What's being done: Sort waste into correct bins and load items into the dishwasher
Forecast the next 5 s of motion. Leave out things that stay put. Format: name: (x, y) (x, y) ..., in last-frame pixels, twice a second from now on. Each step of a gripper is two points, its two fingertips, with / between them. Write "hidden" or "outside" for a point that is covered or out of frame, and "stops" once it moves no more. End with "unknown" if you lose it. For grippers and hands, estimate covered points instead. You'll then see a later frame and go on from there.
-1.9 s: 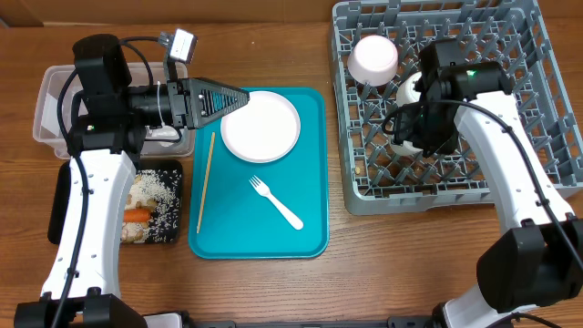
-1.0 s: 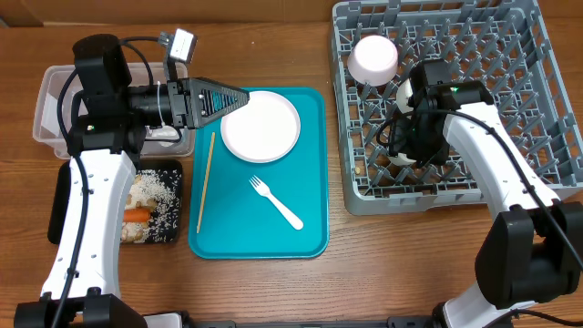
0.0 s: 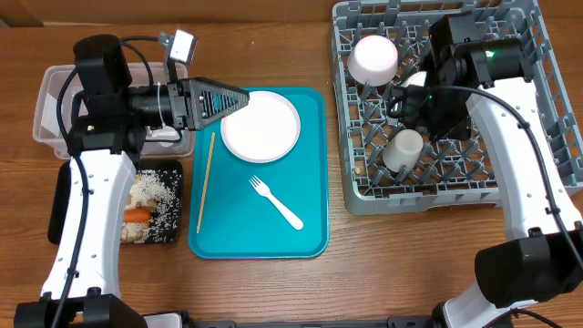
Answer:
robot's left gripper: (248, 97)/(246, 100) (250, 112)/(249, 110) (235, 133)/(255, 123) (214, 146)/(242, 134) (196, 149)/(231, 137) (178, 157)/(218, 144) (164, 160)/(208, 147) stops
robot's right gripper: (386, 126)/(433, 133) (386, 136)/(433, 145) (385, 138)/(433, 146) (359, 144)/(403, 149) (313, 170)/(355, 163) (280, 188)/(314, 172) (267, 191)/(293, 174) (269, 190)/(293, 176) (259, 189)/(276, 177) (261, 201)/(277, 190) (261, 201)/(277, 191)

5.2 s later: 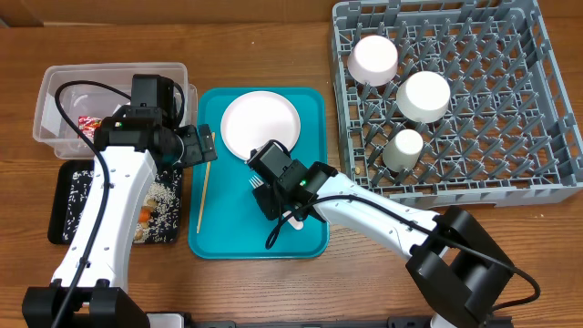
robot's left gripper: (163, 162)/(208, 149) (182, 147)/(221, 132) (228, 155)/(256, 144) (241, 156)/(257, 150) (244, 158)/(254, 153) (245, 158)/(252, 155) (237, 147)/(242, 144) (235, 137)/(241, 135) (230, 156)/(244, 150) (234, 150)/(247, 145) (235, 152)/(248, 147)
robot's right gripper: (261, 201)/(277, 191) (271, 172)/(293, 162) (301, 177)/(327, 165) (302, 176)/(328, 164) (302, 176)/(329, 164) (301, 179)/(333, 165) stops

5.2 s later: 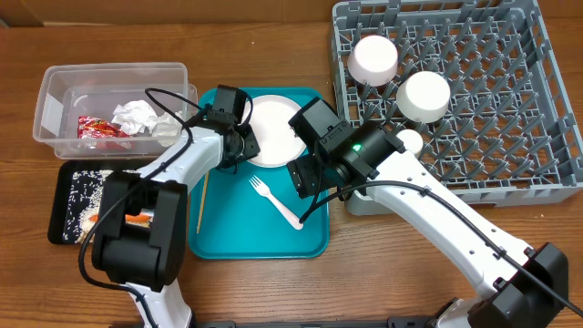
pale pink plate: (271, 131) (273, 130) (278, 132) (282, 136) (270, 126) (266, 132) (274, 143) (280, 146) (284, 149) stops
robot's left gripper: (236, 154)/(249, 148) (241, 152)/(248, 149) (246, 151)/(247, 151) (246, 151)/(246, 151) (230, 119)/(230, 119) (218, 144)/(218, 144) (235, 151)/(235, 151) (239, 152)/(239, 152) stops
robot's right gripper: (300, 181)/(334, 165) (300, 181)/(334, 165) (299, 181)/(335, 165) (300, 183)/(337, 167) (299, 182)/(335, 165) (303, 152)/(344, 143) (317, 138)/(344, 138) (319, 149)/(346, 148) (319, 156)/(341, 156) (315, 153)/(330, 153) (321, 151)/(327, 151)

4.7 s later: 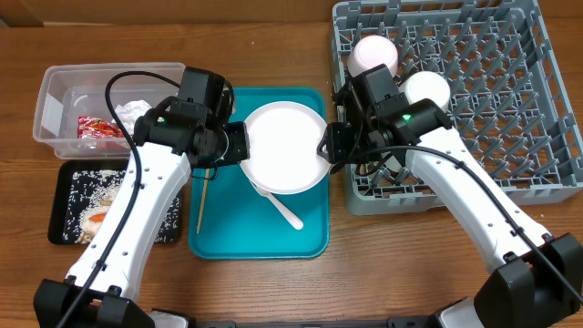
pale pink plate: (284, 148) (286, 144) (287, 141) (288, 138) hidden hidden hidden (488, 96) (484, 103) (479, 111) (475, 121)
robot's left gripper: (241, 150)/(241, 150) (239, 149)/(239, 149) (234, 150)/(256, 146) (222, 132)/(268, 125) stops
robot's right gripper: (318, 152)/(328, 152) (323, 148)/(326, 148) (327, 146)/(327, 146) (344, 132)/(344, 132) (438, 74)/(438, 74) (521, 76)/(521, 76) (533, 80)/(533, 80) (524, 86)/(525, 86) (515, 100)/(515, 100) (512, 101)/(512, 101) (492, 106)/(502, 105)

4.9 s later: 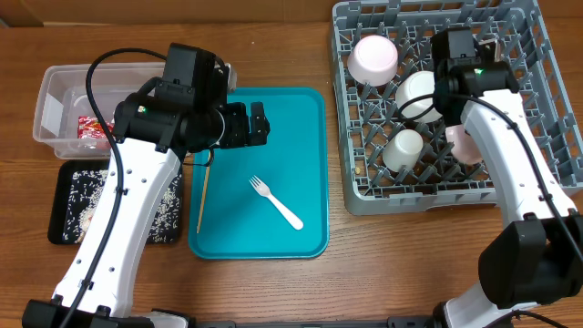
robot's left gripper: (222, 134)/(268, 127) (222, 134)/(268, 127) (222, 134)/(268, 127) (222, 134)/(268, 127) (156, 136)/(202, 116) (75, 160)/(114, 122) stops
robot's right gripper: (494, 106)/(502, 104) (484, 106)/(502, 104) (443, 89)/(474, 92) (349, 120)/(374, 119) (285, 165)/(309, 154) (276, 194)/(296, 180) (265, 209)/(282, 191) (262, 205)/(280, 187) (260, 204)/(277, 186) (266, 207)/(281, 191) (271, 208)/(284, 194)

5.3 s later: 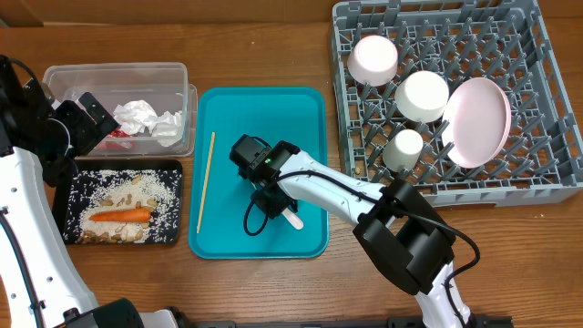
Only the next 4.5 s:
white plastic fork: (276, 202) (278, 202) (289, 180) (301, 154) (318, 130) (356, 113) (360, 112) (364, 113) stops
robot's right gripper: (275, 204)/(282, 197) (278, 204)/(281, 200) (275, 201)/(278, 199) (277, 178)/(279, 176) (321, 131)/(324, 129) (353, 114)/(356, 113) (357, 114)/(360, 114) (361, 116)/(365, 115) stops

